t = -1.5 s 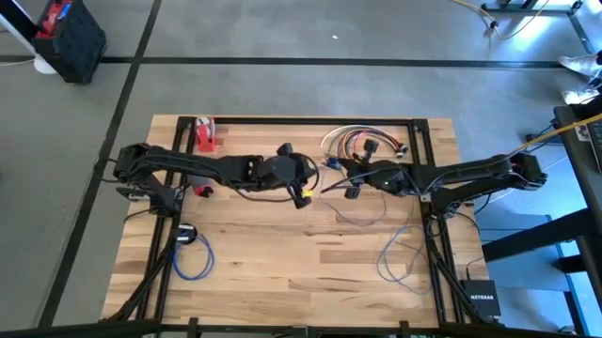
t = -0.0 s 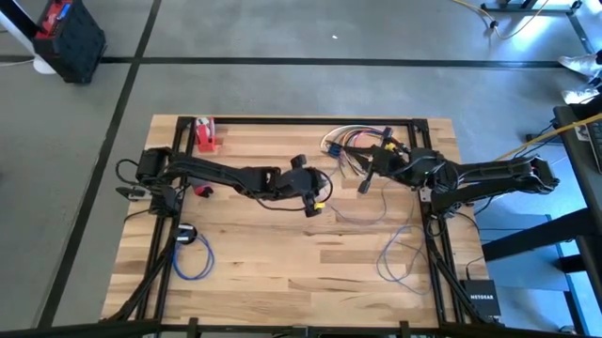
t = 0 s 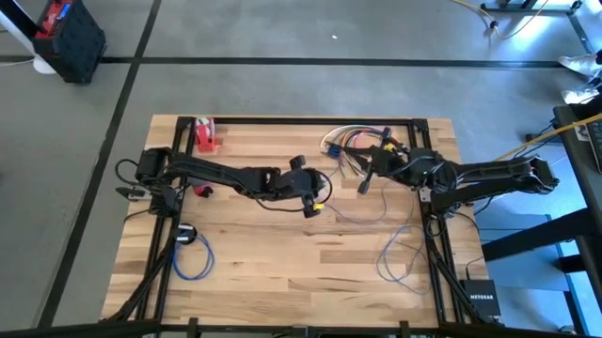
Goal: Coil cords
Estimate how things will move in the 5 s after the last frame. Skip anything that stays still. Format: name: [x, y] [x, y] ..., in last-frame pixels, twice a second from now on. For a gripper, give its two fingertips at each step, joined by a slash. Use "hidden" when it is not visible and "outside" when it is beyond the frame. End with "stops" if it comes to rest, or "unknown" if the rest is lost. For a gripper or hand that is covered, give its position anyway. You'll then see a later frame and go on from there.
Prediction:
blue cord winder: [333, 150] [333, 156] [333, 163] [334, 164] [334, 164] [334, 164] [334, 164] [340, 154] [351, 132] [357, 121] [351, 141]
robot's left gripper: [324, 181]/[325, 184] [317, 181]/[318, 189] [317, 191]/[318, 199] [320, 199]/[320, 207] [329, 211]/[329, 219] [334, 215]/[334, 222] [336, 214]/[335, 218] [326, 216]/[326, 217] [309, 219]/[309, 220] [300, 212]/[300, 217] [325, 183]/[325, 190]
robot's right gripper: [343, 150]/[343, 150] [343, 156]/[343, 156] [343, 159]/[343, 159] [343, 160]/[343, 160] [343, 160]/[343, 160] [343, 160]/[343, 160] [343, 161]/[343, 161] [346, 147]/[347, 146] [369, 111]/[370, 110] [369, 116]/[369, 115] [360, 140]/[360, 139]

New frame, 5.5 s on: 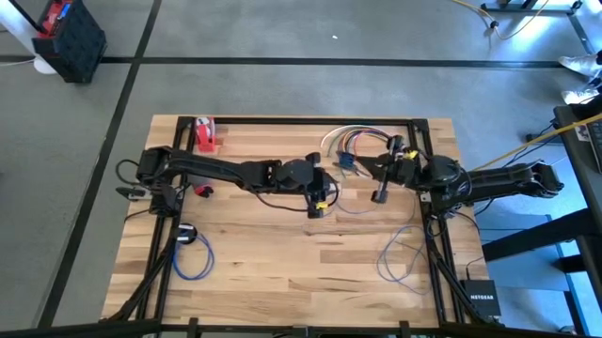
blue cord winder: [346, 160] [343, 171] [343, 173] [343, 176] [343, 176] [342, 175] [342, 175] [341, 177] [338, 175] [331, 164] [325, 163]
robot's left gripper: [338, 184]/[339, 191] [341, 184]/[342, 191] [335, 181]/[336, 188] [336, 174]/[338, 181] [334, 183]/[334, 189] [325, 177]/[326, 184] [332, 183]/[332, 190] [326, 182]/[326, 183] [307, 165]/[307, 165] [316, 172]/[316, 173] [333, 178]/[333, 178]
robot's right gripper: [357, 159]/[357, 158] [353, 168]/[353, 168] [353, 170]/[353, 169] [353, 172]/[353, 172] [352, 173]/[352, 172] [352, 172]/[352, 172] [352, 172]/[352, 172] [352, 173]/[352, 172] [346, 174]/[346, 173] [339, 160]/[339, 159] [332, 159]/[332, 159]

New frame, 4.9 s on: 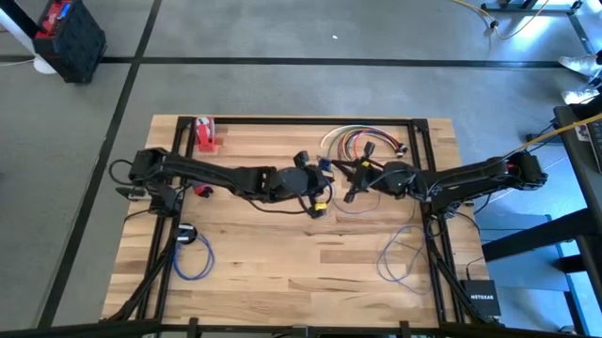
blue cord winder: [325, 164] [325, 160] [327, 157] [330, 155] [334, 154] [334, 163] [335, 173] [325, 171] [324, 161] [324, 154] [327, 149]
robot's left gripper: [333, 179]/[333, 179] [334, 177]/[334, 177] [328, 181]/[329, 184] [327, 177]/[329, 184] [330, 177]/[331, 180] [313, 169]/[314, 169] [310, 174]/[310, 174] [327, 176]/[327, 177] [332, 178]/[332, 179] [337, 181]/[337, 182] [342, 180]/[343, 182]
robot's right gripper: [332, 161]/[332, 161] [333, 154]/[334, 154] [340, 149]/[340, 149] [346, 148]/[347, 147] [345, 150]/[346, 149] [344, 165]/[344, 164] [342, 169]/[342, 168] [333, 166]/[333, 166] [333, 158]/[333, 158] [334, 152]/[335, 152] [337, 148]/[337, 148]

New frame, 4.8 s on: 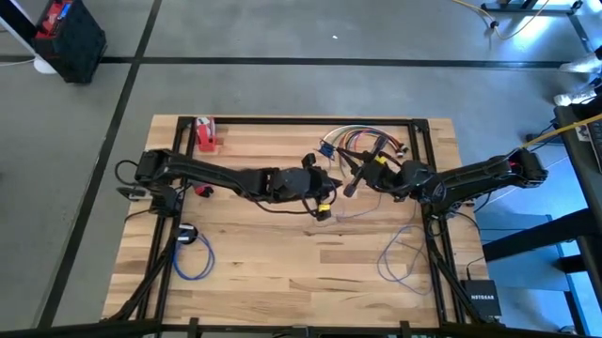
blue cord winder: [326, 149] [327, 148] [327, 148] [327, 151] [326, 152] [329, 151] [329, 150] [329, 150] [327, 152] [324, 163] [324, 171]
robot's left gripper: [341, 183]/[341, 184] [339, 180]/[340, 181] [330, 179]/[332, 187] [314, 186]/[316, 197] [315, 182]/[317, 192] [327, 181]/[328, 190] [334, 179]/[334, 189] [334, 181]/[335, 187] [323, 172]/[323, 172] [303, 165]/[303, 165] [298, 162]/[298, 163]
robot's right gripper: [337, 149]/[337, 148] [338, 148]/[338, 147] [338, 148]/[338, 147] [337, 150]/[337, 150] [337, 151]/[337, 150] [339, 150]/[339, 149] [339, 150]/[339, 150] [339, 150]/[339, 149] [337, 153]/[338, 152] [333, 162]/[333, 162] [332, 168]/[332, 167]

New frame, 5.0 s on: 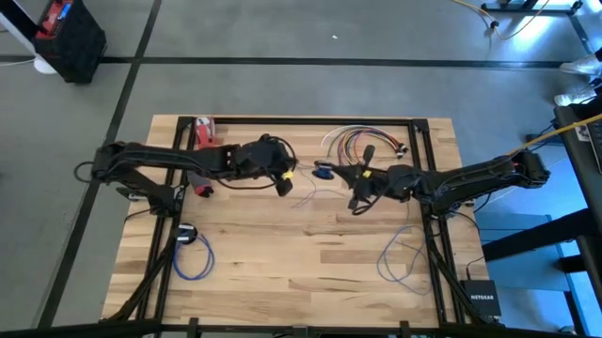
blue cord winder: [324, 171] [320, 165] [317, 160] [317, 156] [323, 152] [328, 149] [331, 147] [331, 147] [331, 147] [331, 149] [329, 159]
robot's left gripper: [298, 162]/[298, 163] [319, 174]/[319, 174] [331, 176]/[332, 176] [330, 172]/[330, 173] [328, 174]/[329, 175] [329, 175]/[329, 176] [332, 183]/[333, 184] [334, 187]/[335, 198] [336, 182]/[337, 192] [341, 183]/[342, 190] [324, 173]/[324, 174]
robot's right gripper: [332, 168]/[332, 167] [328, 157]/[328, 157] [323, 159]/[323, 158] [325, 153]/[325, 153] [341, 145]/[342, 145] [343, 147]/[343, 146] [342, 147]/[343, 147] [342, 147]/[343, 147] [342, 147]/[343, 147] [342, 148]/[342, 147] [340, 153]/[340, 152]

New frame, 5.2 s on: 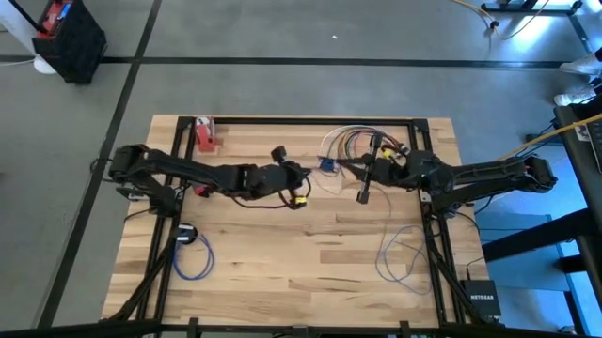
blue cord winder: [327, 164] [326, 172] [322, 169] [314, 166] [310, 162] [313, 155] [320, 146] [332, 127] [349, 106] [352, 105] [348, 113]
robot's left gripper: [310, 169]/[310, 169] [296, 165]/[296, 165] [307, 177]/[307, 177] [321, 179]/[321, 179] [324, 176]/[324, 177] [324, 175]/[324, 176] [320, 178]/[320, 178] [311, 182]/[311, 183] [311, 182]/[311, 183] [310, 183]/[310, 184] [293, 181]/[296, 189]
robot's right gripper: [337, 161]/[337, 161] [335, 168]/[335, 168] [332, 163]/[332, 163] [322, 164]/[322, 164] [318, 157]/[318, 157] [323, 150]/[323, 150] [333, 142]/[333, 142] [344, 126]/[344, 125] [370, 97]/[370, 96] [365, 105]/[365, 104] [359, 113]/[359, 113]

